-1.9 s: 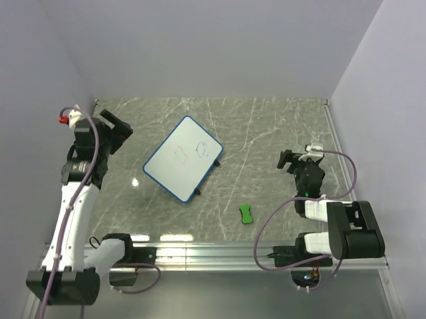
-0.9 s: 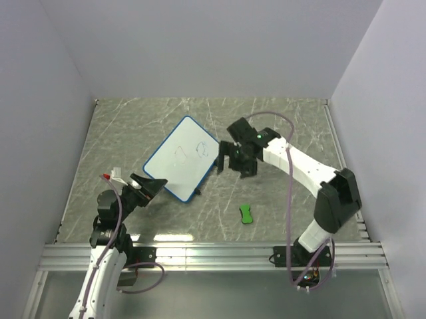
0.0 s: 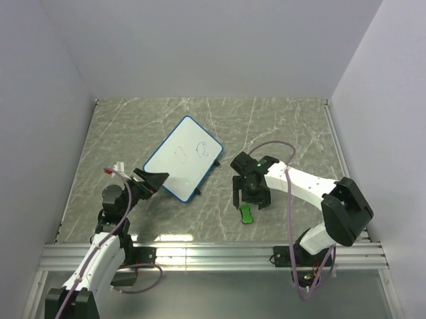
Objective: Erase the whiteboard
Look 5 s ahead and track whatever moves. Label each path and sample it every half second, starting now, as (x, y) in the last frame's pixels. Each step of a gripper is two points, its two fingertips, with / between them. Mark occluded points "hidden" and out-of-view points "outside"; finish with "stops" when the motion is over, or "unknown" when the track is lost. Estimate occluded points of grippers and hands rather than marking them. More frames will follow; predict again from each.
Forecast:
blue-framed whiteboard: (183, 159) (183, 159) (183, 159) (184, 158) (185, 157) (188, 155) (188, 152) stops
green eraser: (246, 213) (248, 215) (246, 213) (215, 176) (184, 141) (177, 147) (194, 162) (190, 140) (190, 150) (182, 143) (177, 143)
robot's left gripper: (159, 181)/(167, 174) (161, 180)/(169, 173) (167, 180)/(176, 175) (173, 181)/(176, 179) (177, 179)/(178, 179) (182, 178)/(183, 178) (186, 178)/(186, 177) stops
robot's right gripper: (238, 207)/(258, 208) (244, 211)/(251, 211) (243, 209)/(249, 209) (206, 154)/(211, 155) (181, 135)/(186, 137) (174, 142)/(180, 144) (194, 156)/(199, 158) (185, 127)/(190, 129) (189, 151)/(194, 153) (173, 134)/(178, 137) (184, 130)/(189, 133)

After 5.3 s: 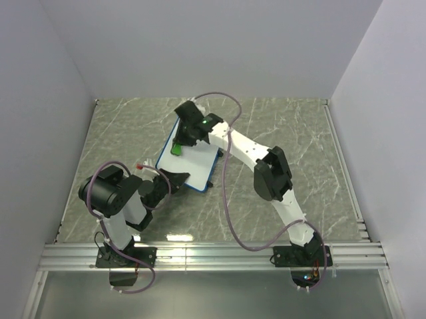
green eraser: (177, 148) (180, 154) (202, 141) (220, 136) (204, 137) (200, 138) (207, 141) (214, 131) (206, 137) (196, 124) (209, 135)
robot's right gripper: (174, 144)/(179, 145) (177, 153)/(182, 154) (202, 136)/(206, 139) (219, 133)/(223, 136) (197, 132)/(201, 135) (200, 140)/(203, 144) (206, 138)/(209, 142) (214, 128)/(217, 132) (203, 134)/(208, 138) (193, 118)/(196, 122) (209, 140)/(213, 144)

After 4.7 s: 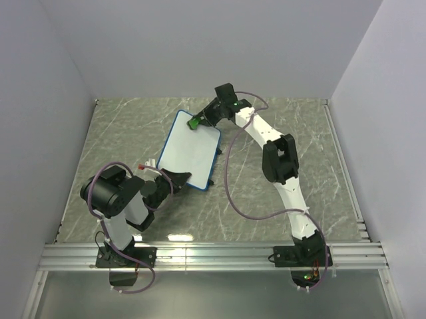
blue-framed whiteboard: (189, 150) (189, 150) (189, 150) (189, 150) (191, 150) (193, 155) (198, 164) (198, 168) (200, 164) (210, 163) (214, 165)
green eraser: (195, 122) (217, 143) (231, 157) (229, 156) (229, 156) (229, 156) (230, 156) hidden hidden hidden (236, 152)
wire stand with black feet: (201, 161) (201, 161) (201, 161) (201, 161) (201, 161) (205, 163) (210, 164) (215, 167) (217, 166) (222, 166) (223, 167)
robot's left gripper: (190, 177)/(190, 177) (190, 177)/(190, 177) (190, 177)/(190, 177) (186, 183)/(192, 179) (188, 183)/(194, 178) (191, 192)/(196, 186) (194, 209)/(202, 202) (177, 202)/(188, 196) (171, 186)/(182, 180) (165, 169)/(176, 165) (156, 178)/(170, 174)
robot's right gripper: (195, 119)/(198, 124) (212, 145)/(217, 148) (241, 144)/(260, 154) (240, 146)/(261, 155) (244, 150)/(265, 159) (243, 150)/(264, 157) (237, 151)/(258, 157) (236, 152)/(257, 158) (237, 153)/(258, 158) (240, 142)/(261, 148) (241, 141)/(262, 146)

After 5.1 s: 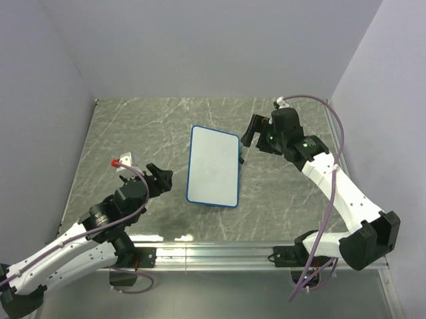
blue-framed whiteboard: (214, 166) (214, 166) (214, 166) (198, 147) (181, 151) (179, 153) (171, 140) (165, 138) (161, 152) (156, 166) (156, 176)
green eraser: (236, 152) (236, 152) (236, 152) (214, 143) (199, 142) (196, 142) stops
wire stand with black feet: (223, 167) (223, 167) (223, 167) (199, 158) (182, 156) (179, 157) (174, 153) stops
robot's left gripper: (154, 176)/(171, 171) (175, 188)/(189, 184) (194, 185)/(199, 183) (190, 160)/(190, 160) (171, 163)/(171, 163) (170, 160)/(171, 160) (161, 147)/(162, 147) (161, 141)/(161, 141) (147, 162)/(148, 162) (148, 175)/(149, 175) (147, 184)/(148, 184)
robot's right gripper: (241, 139)/(262, 145) (242, 142)/(264, 147) (242, 144)/(264, 149) (241, 141)/(263, 146) (236, 141)/(257, 146) (236, 142)/(257, 147) (239, 144)/(260, 149) (222, 101)/(243, 107) (194, 132)/(214, 137) (182, 126)/(198, 135) (172, 125)/(185, 138)

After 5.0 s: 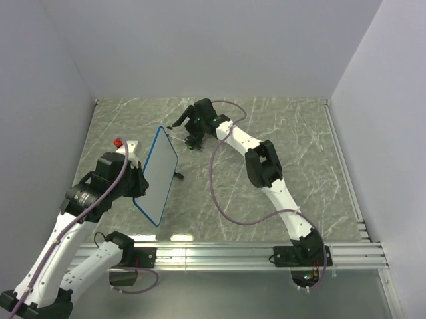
blue-framed whiteboard: (156, 176) (155, 178) (162, 169) (178, 154) (175, 146) (180, 151) (180, 156) (180, 156) (179, 153) (182, 147) (182, 146)
green eraser: (194, 142) (205, 159) (205, 159) (205, 159) (205, 159) (205, 159) (206, 159) (206, 159) (206, 160) (210, 158) (211, 158)
wire stand with black feet: (172, 152) (174, 161) (174, 161) (174, 161) (174, 161) (174, 162) stops
robot's left gripper: (147, 184)/(148, 184) (146, 186)/(147, 186) (150, 181)/(150, 181) (164, 164)/(164, 164) (157, 157)/(158, 158) (163, 161)/(163, 162) (163, 166)/(164, 167) (164, 163)/(165, 164) (164, 159)/(166, 160) (163, 146)/(169, 151) (153, 159)/(168, 169)
robot's right gripper: (173, 126)/(185, 138) (210, 159)/(229, 166) (214, 150)/(234, 155) (229, 148)/(250, 153) (235, 154)/(256, 157) (238, 154)/(259, 158) (239, 154)/(260, 158) (238, 156)/(258, 160) (236, 154)/(256, 159) stops

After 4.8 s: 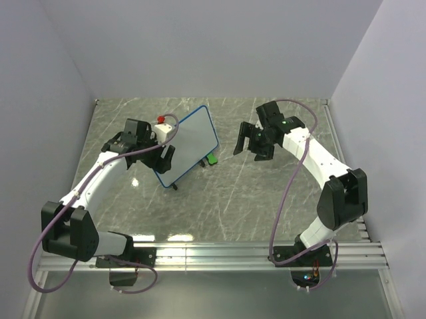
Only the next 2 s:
robot's left gripper: (157, 158)/(171, 168) (142, 166)/(160, 175) (127, 171)/(149, 179) (112, 159)/(137, 153) (126, 174)/(147, 165)
robot's right gripper: (234, 153)/(254, 159) (235, 152)/(254, 158) (235, 153)/(254, 160) (238, 126)/(259, 132) (238, 119)/(256, 125)

